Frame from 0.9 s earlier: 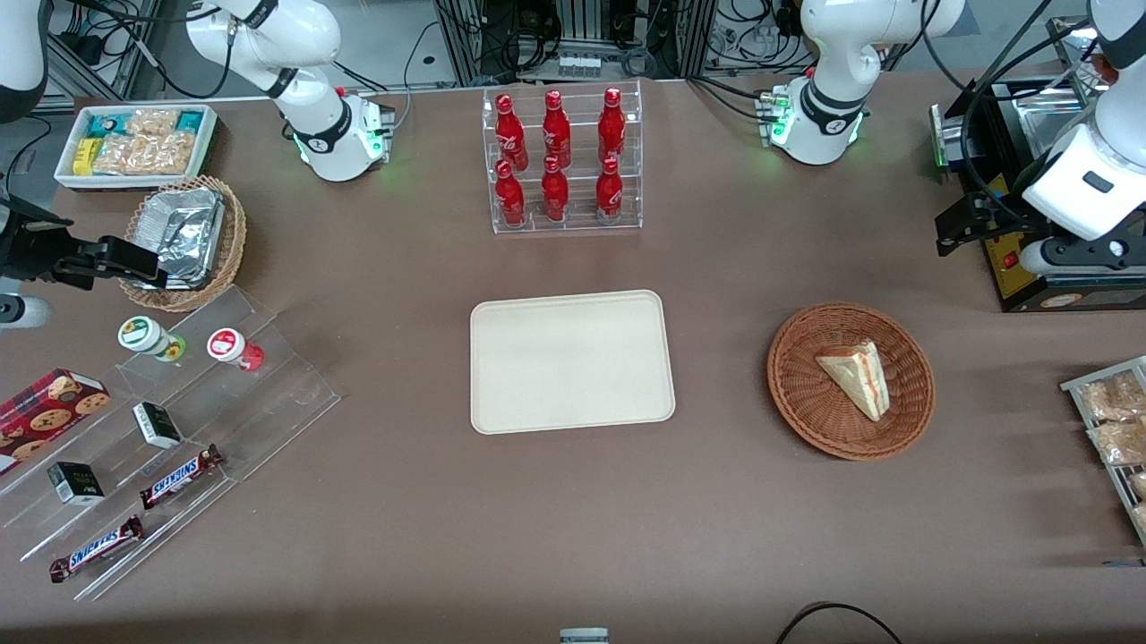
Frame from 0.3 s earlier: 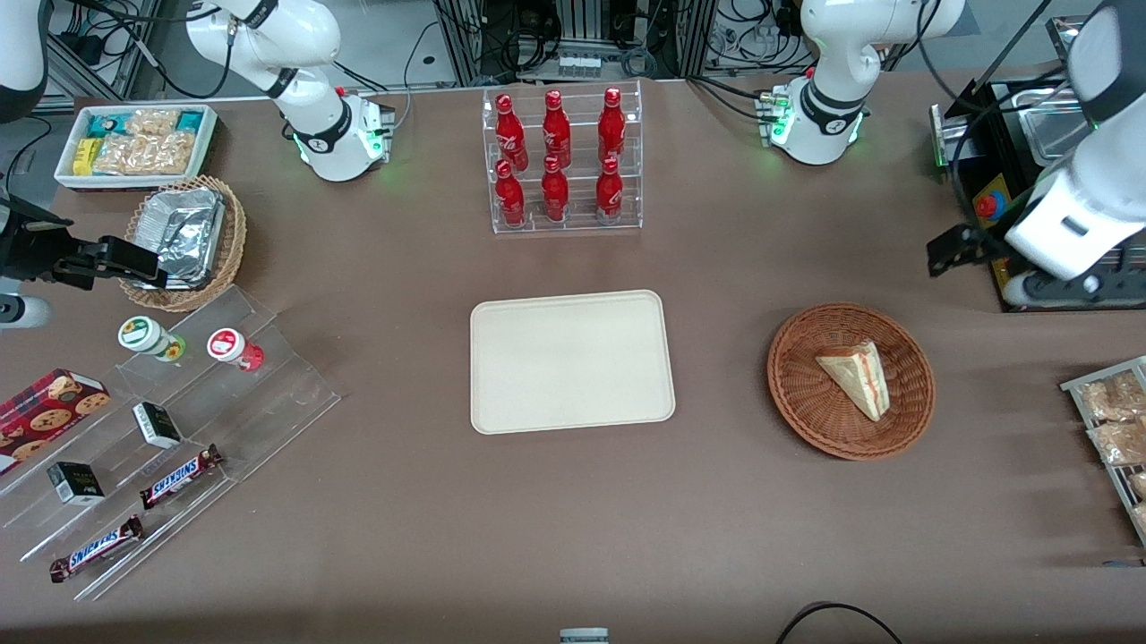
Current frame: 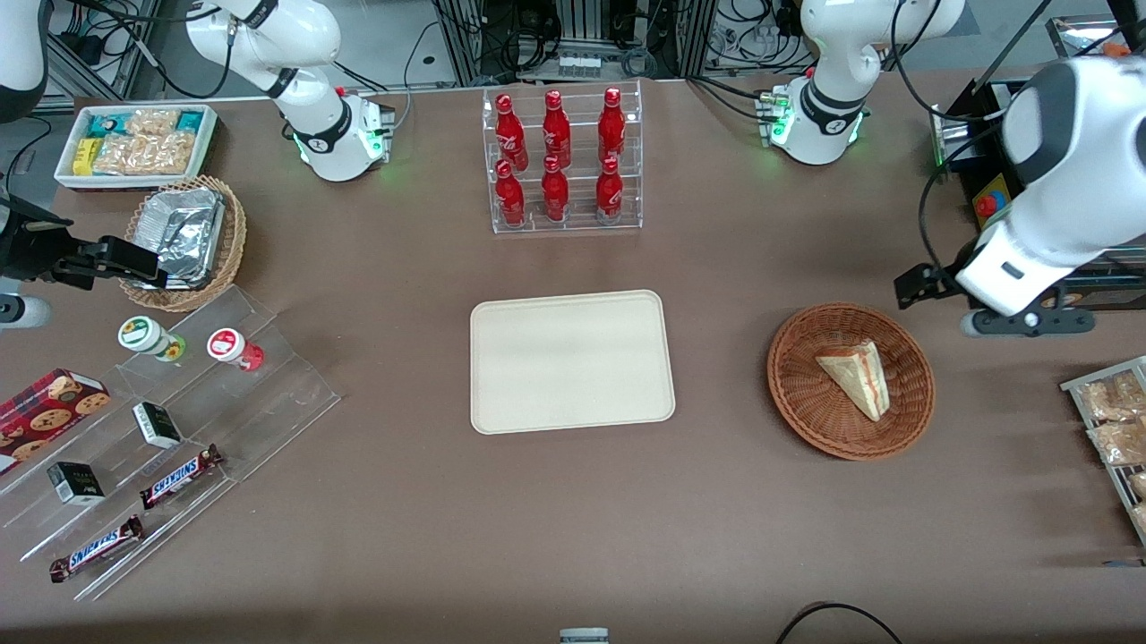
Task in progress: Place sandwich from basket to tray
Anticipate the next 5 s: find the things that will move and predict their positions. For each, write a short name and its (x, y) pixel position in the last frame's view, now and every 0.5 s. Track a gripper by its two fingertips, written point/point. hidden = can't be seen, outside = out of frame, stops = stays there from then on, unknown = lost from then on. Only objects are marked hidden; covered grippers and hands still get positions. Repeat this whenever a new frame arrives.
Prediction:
triangular sandwich: (859, 377) (859, 377) (859, 377) (859, 377) (859, 377) (868, 379) (751, 354) (632, 347) (575, 357) (565, 356) (564, 356)
gripper: (903, 303)/(967, 302) (867, 346)/(916, 331) (854, 372)/(895, 350) (844, 375)/(884, 353) (849, 371)/(868, 361) (863, 366)/(875, 360) (748, 328)/(757, 327) (624, 316)/(633, 316) (571, 335)/(579, 335) (563, 337)/(571, 337) (551, 340)/(583, 342)

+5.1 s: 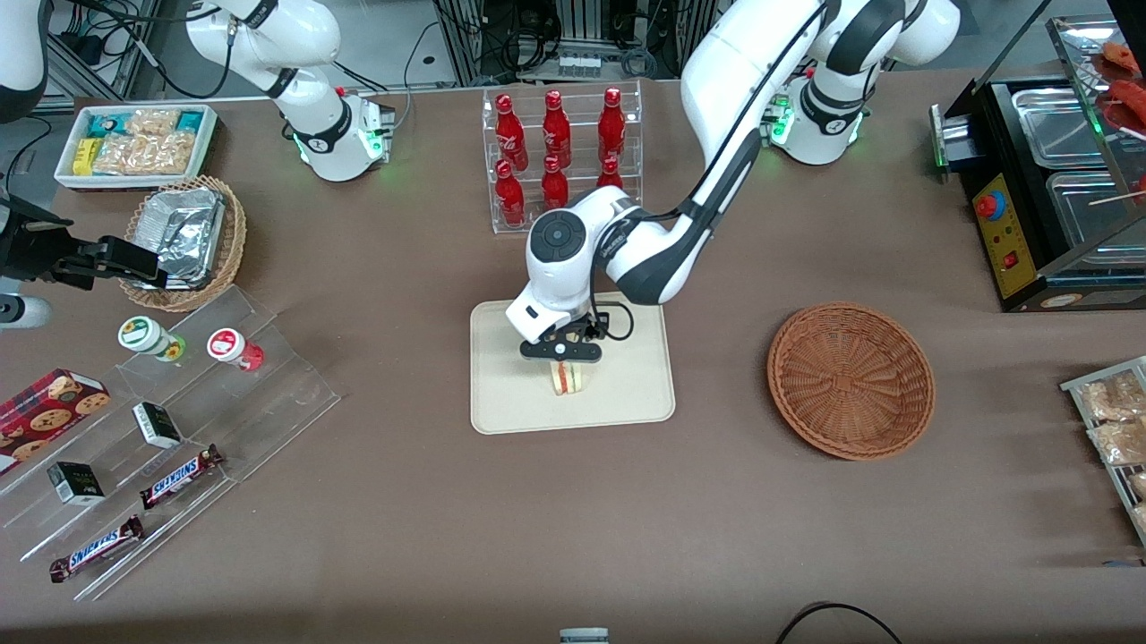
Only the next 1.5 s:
gripper: (550, 340)/(586, 341) (593, 322)/(650, 317) (719, 311)/(782, 298) (841, 278)/(912, 273)

